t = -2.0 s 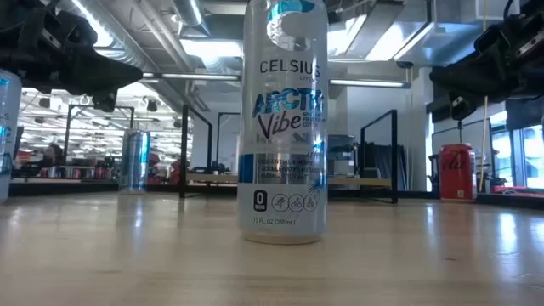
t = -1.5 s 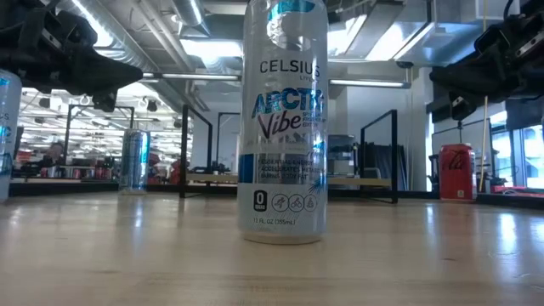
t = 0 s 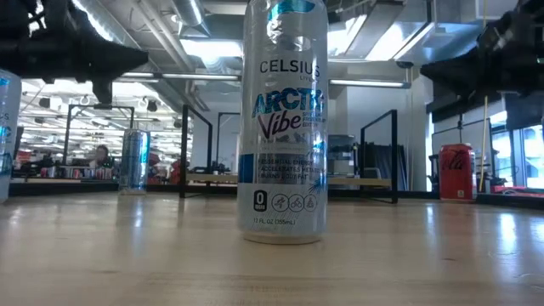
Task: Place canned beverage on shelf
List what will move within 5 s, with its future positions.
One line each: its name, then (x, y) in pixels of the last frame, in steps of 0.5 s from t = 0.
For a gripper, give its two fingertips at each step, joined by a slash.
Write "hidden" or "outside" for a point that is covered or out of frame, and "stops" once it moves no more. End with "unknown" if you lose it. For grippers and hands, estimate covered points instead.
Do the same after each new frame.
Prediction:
robot's left gripper: (148, 56)/(148, 55) (149, 33)/(149, 32) (157, 25)/(157, 24) (156, 26)/(157, 25) (157, 26)/(157, 25) (158, 28)/(158, 26) (158, 28)/(158, 26) (158, 28)/(158, 27) (160, 33)/(160, 32) stops
robot's right gripper: (420, 71)/(420, 71) (418, 39)/(418, 39) (353, 28)/(353, 28) (297, 52)/(310, 67) (271, 69)/(294, 88) (270, 123)/(300, 137) (270, 145)/(299, 154) (278, 122)/(286, 134) (292, 119)/(279, 128) (292, 135)/(276, 145) (290, 87)/(297, 109)

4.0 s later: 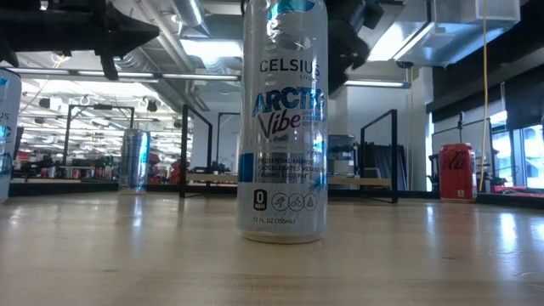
robot's left gripper: (160, 33)/(160, 32) (160, 32)/(160, 31) (160, 32)/(160, 31) (161, 35)/(161, 34) (162, 40)/(162, 39) (162, 41)/(162, 39) (162, 41)/(162, 39) (162, 41)/(162, 39) (162, 39)/(162, 38) (163, 42)/(163, 40) (163, 47)/(163, 45)
robot's right gripper: (292, 119)/(279, 128) (292, 135)/(276, 145) (290, 87)/(297, 109) (260, 97)/(299, 118) (257, 117)/(299, 134) (275, 131)/(296, 140) (304, 125)/(291, 136) (305, 126)/(288, 138) (310, 72)/(325, 95) (279, 77)/(322, 99) (285, 116)/(323, 127)

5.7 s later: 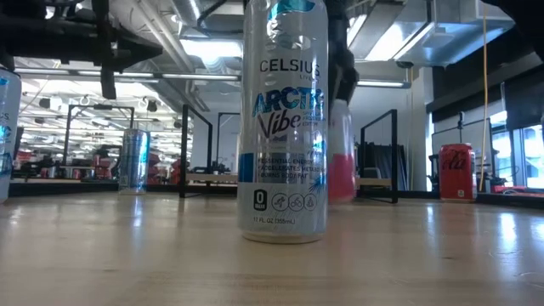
pink and white Spindrift can: (329, 150) (332, 94) (341, 114) (351, 140) (356, 149) stops
robot's left gripper: (163, 51)/(163, 50) (162, 42)/(162, 41) (183, 31)/(183, 29) (211, 34)/(211, 33) (212, 33)/(212, 32) (212, 31)/(212, 30) (212, 35)/(213, 23) (216, 7)/outside outside outside outside
robot's right gripper: (323, 129)/(334, 130) (341, 81)/(339, 86) (339, 97)/(340, 102) (351, 128)/(353, 132) (356, 138)/(358, 141) (350, 131)/(353, 134) (341, 113)/(345, 118) (288, 24)/(289, 51) outside/(288, 22) outside (406, 2)/(382, 54)

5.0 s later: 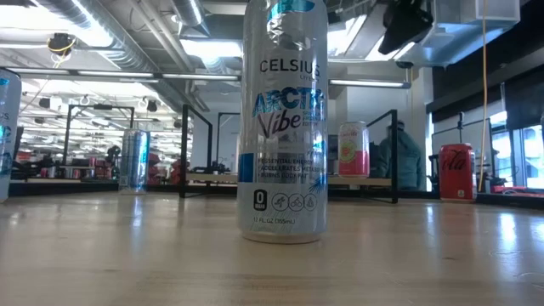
pink and white Spindrift can: hidden hidden hidden hidden hidden hidden hidden hidden (65, 82) (154, 133) (188, 152)
robot's left gripper: outside outside outside outside outside outside outside outside (30, 55)/outside (168, 122)/(167, 111) (188, 135)/(187, 117)
robot's right gripper: (406, 2)/(382, 54) (403, 2)/(380, 53) (395, 8)/(376, 55) (390, 13)/(373, 56) (390, 13)/(372, 55) (384, 18)/(369, 56) (384, 18)/(369, 56) (386, 14)/(372, 57) (374, 5)/(364, 52) (373, 37)/(364, 70) (374, 58)/(366, 85)

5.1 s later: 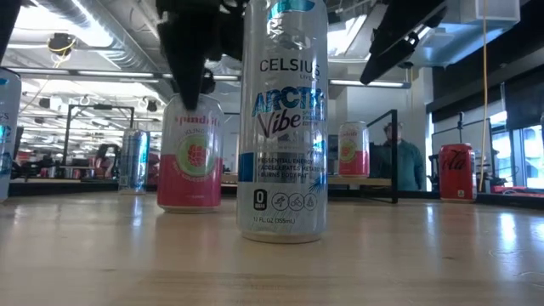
pink and white Spindrift can: (190, 153) (190, 153) (190, 153) (191, 153) (201, 140) (250, 77) (284, 86) (313, 114) (343, 141) (354, 146) (366, 146)
robot's left gripper: (193, 129)/(191, 109) (173, 56)/(161, 20) (124, 56)/(122, 13) (124, 54)/(122, 9) (123, 53)/(120, 7) (125, 52)/(121, 6) (126, 52)/(123, 7) (135, 52)/(137, 12) stops
robot's right gripper: (371, 55)/(364, 83) (310, 22)/(310, 58) (229, 59)/(239, 90) (189, 96)/(206, 119) (177, 124)/(193, 138) (230, 55)/(237, 70) (315, 77)/(320, 87) (329, 122)/(339, 126) (334, 135)/(343, 137) (337, 138)/(349, 139) (349, 137)/(361, 134)

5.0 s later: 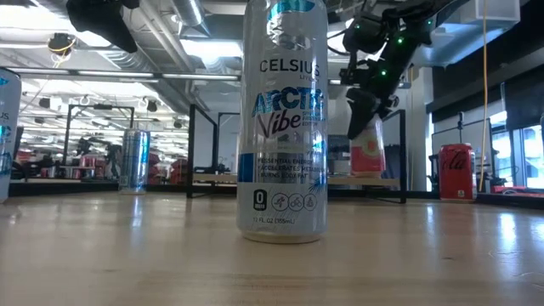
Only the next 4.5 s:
white and blue Celsius can: (284, 116) (284, 116) (284, 116) (284, 116) (284, 116) (284, 116) (284, 116) (284, 116) (290, 116) (297, 117)
robot's left gripper: (136, 52)/(135, 12) (136, 52)/(135, 12) (135, 52)/(134, 11) (135, 52)/(134, 11) (135, 52)/(134, 11) (135, 52)/(134, 11) (158, 35)/outside (171, 68)/(165, 11) (224, 103)/(233, 56) (238, 102)/(251, 56)
robot's right gripper: (349, 137)/(361, 134) (350, 138)/(362, 135) (350, 142)/(362, 140) (350, 142)/(361, 140) (351, 143)/(365, 140) (346, 118)/(360, 117) (343, 65)/(352, 79) outside/(325, 42) outside/(298, 10) (295, 4)/(274, 72)

